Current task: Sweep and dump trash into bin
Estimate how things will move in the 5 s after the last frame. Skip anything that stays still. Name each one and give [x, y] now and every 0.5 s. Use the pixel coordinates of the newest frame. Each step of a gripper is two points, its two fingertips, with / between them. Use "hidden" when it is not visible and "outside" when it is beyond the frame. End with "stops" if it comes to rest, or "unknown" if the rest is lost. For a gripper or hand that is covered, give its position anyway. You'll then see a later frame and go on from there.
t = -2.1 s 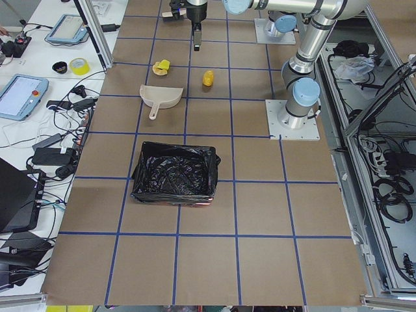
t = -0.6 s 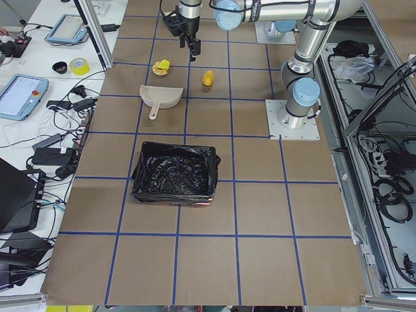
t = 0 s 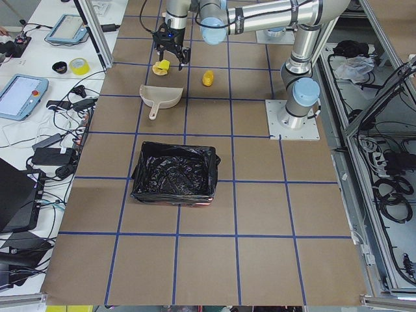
beige hand brush: [177, 14] [177, 14] [177, 14] [177, 14] [176, 14] [176, 13] [177, 17] [180, 27] [183, 38] [180, 46] [176, 54]
left gripper: [180, 70]/[184, 64] [165, 80]/[175, 76] [151, 90]/[165, 88] [136, 100]/[156, 101] [139, 104]/[159, 105] [145, 109]/[163, 108] [148, 110]/[164, 110] [149, 107]/[161, 107] [149, 103]/[157, 104] [150, 102]/[158, 103] [152, 102]/[159, 102]
right gripper: outside outside outside [200, 10]/[198, 6] [199, 9]/[197, 5] [198, 8]/[196, 4] [197, 12]/[196, 8] [199, 23]/[198, 19] [201, 35]/[199, 31] [198, 43]/[197, 39] [195, 50]/[194, 46]

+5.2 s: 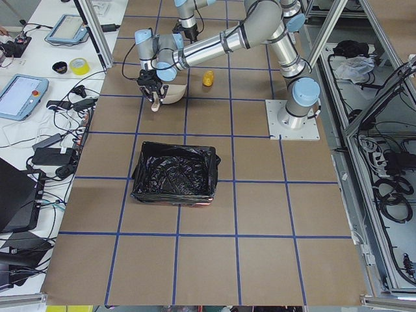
beige dustpan: [165, 94] [165, 94] [165, 94] [165, 93] [164, 90] [163, 86] [174, 87] [190, 90] [199, 93] [203, 96] [197, 97]
beige hand brush: [174, 57] [176, 65] [177, 73] [177, 72] [185, 65] [198, 55] [208, 54] [216, 57] [218, 61] [217, 65] [209, 71]
yellow sponge: hidden hidden [161, 89] [161, 89] hidden hidden hidden hidden hidden hidden [188, 93]
croissant: hidden hidden [157, 94] [157, 93] hidden hidden hidden hidden hidden [195, 93] [189, 95]
left gripper: [153, 101]/[160, 102] [153, 101]/[160, 102] [153, 101]/[160, 102] [153, 101]/[160, 102] [153, 100]/[160, 100] [153, 98]/[160, 98] [166, 100]/[173, 100] [185, 105]/[192, 105] [195, 108]/[202, 108] [200, 110]/[208, 110] [193, 106]/[201, 106]
right gripper: [194, 53]/[192, 49] [194, 61]/[192, 57] [194, 69]/[192, 65] [194, 67]/[192, 64] [203, 60]/[202, 56] [219, 49]/[217, 46] [230, 47]/[228, 44] [237, 51]/[235, 47] [239, 55]/[237, 51] [239, 59]/[237, 55] [231, 66]/[229, 62]

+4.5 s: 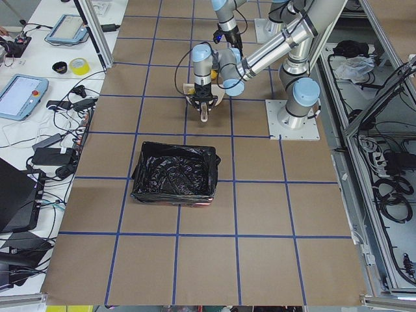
beige dustpan: [203, 96] [197, 97] [194, 97] [195, 96] [195, 95] [194, 93] [188, 87] [177, 78] [171, 98] [166, 120] [162, 143]
beige hand brush: [217, 65] [209, 71] [205, 75] [203, 75] [203, 66] [204, 56] [200, 39] [194, 18] [185, 14] [176, 10] [174, 10]
yellow sponge: hidden [188, 93] [189, 93] [190, 93] hidden hidden hidden hidden hidden [150, 124] [148, 139]
croissant: [195, 93] [189, 95] [187, 96] [188, 96] [187, 94] [187, 93] [179, 86] [167, 76] [159, 98] [151, 122] [146, 145]
orange oval bread roll: [212, 75] [206, 85] [203, 90] [202, 93] [202, 92] [202, 90] [198, 84] [190, 75] [186, 96] [182, 120] [178, 144]
left gripper: [200, 111]/[208, 111] [193, 106]/[201, 106] [190, 104]/[198, 104] [191, 104]/[198, 104] [191, 103]/[198, 103] [190, 101]/[198, 101] [184, 98]/[192, 98] [174, 93]/[182, 93] [169, 119]/[178, 119] [165, 146]/[174, 146] [159, 171]/[168, 171]
right gripper: [239, 59]/[237, 55] [230, 66]/[229, 62] [226, 69]/[225, 65] [224, 70]/[223, 66] [225, 61]/[224, 57] [226, 51]/[225, 47] [221, 35]/[220, 30] [214, 14]/[212, 10] [205, 10]/[203, 6] [196, 7]/[195, 3] [194, 8]/[193, 4]

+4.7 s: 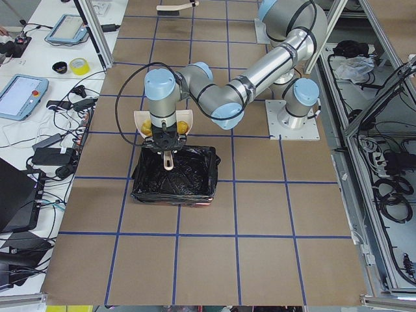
beige dustpan: [164, 127] [161, 150] [158, 172] [161, 173] [165, 174] [161, 167] [151, 153] [140, 138] [138, 123] [149, 105] [158, 89]
yellow sponge: [150, 124] [147, 146] [143, 168] [154, 164] [165, 160] [171, 163] [174, 172] [176, 181] [177, 187] stops
croissant: [149, 129] [145, 152] [142, 174] [151, 171] [161, 169] [168, 166] [174, 164] [180, 161] [183, 160] stops
orange oval bread roll: [181, 127] [177, 152] [174, 177] [177, 173] [181, 170] [186, 169] [192, 171] [199, 173] [203, 174] stops
left gripper: [163, 155]/[172, 155] [157, 179]/[166, 179] [150, 202]/[160, 202] [147, 192]/[155, 195] [144, 183]/[151, 187] [138, 169]/[143, 175] [128, 151]/[132, 158] [118, 134]/[120, 141] [116, 118]/[118, 126] [128, 108]/[132, 113] [138, 99]/[144, 102]

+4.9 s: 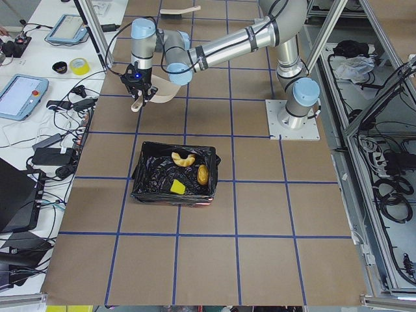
beige dustpan: [158, 89] [154, 91] [151, 94] [151, 96] [154, 97] stops
left gripper: [138, 98]/[144, 102] [138, 103]/[145, 105] [139, 107]/[146, 109] [141, 110]/[149, 111] [145, 110]/[153, 112] [143, 109]/[155, 111] [142, 108]/[156, 109] [145, 97]/[158, 96] [154, 81]/[159, 77] [164, 70]/[165, 64] [177, 64]/[177, 59]

